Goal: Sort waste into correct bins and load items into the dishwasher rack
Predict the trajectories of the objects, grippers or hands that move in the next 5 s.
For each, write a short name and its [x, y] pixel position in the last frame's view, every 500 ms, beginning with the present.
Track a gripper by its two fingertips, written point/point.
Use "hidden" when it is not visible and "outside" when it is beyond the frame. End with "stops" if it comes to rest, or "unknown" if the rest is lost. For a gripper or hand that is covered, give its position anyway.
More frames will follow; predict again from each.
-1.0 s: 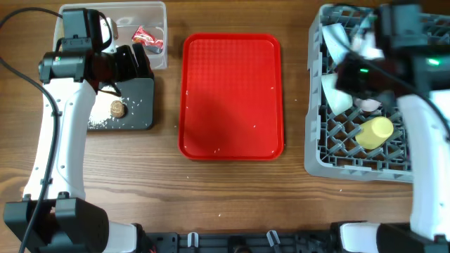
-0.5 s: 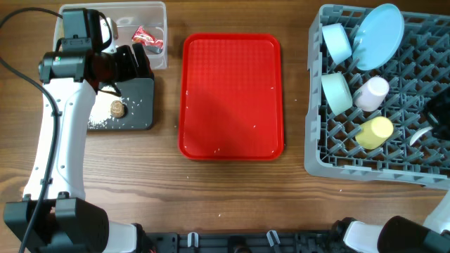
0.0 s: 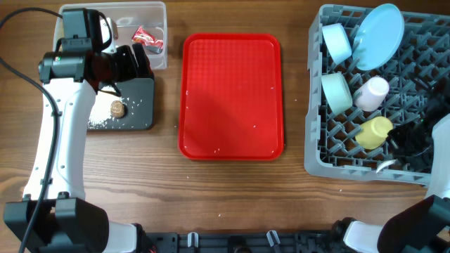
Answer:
white plastic spoon: [389, 164] [389, 158] [390, 152] [390, 145] stops
robot's left gripper: [114, 73]/[148, 62] [114, 73]/[148, 62] [114, 73]/[148, 62] [114, 73]/[148, 62] [114, 73]/[148, 62] [114, 73]/[148, 62] [114, 73]/[148, 62] [101, 50]/[139, 42] [113, 128]/[150, 127] [117, 134]/[153, 134] [118, 134]/[153, 134]
robot's right gripper: [397, 160]/[398, 160] [386, 145]/[400, 165] [387, 106]/[436, 112] [356, 128]/[415, 109] [313, 113]/[355, 96] [312, 132]/[347, 127] stops

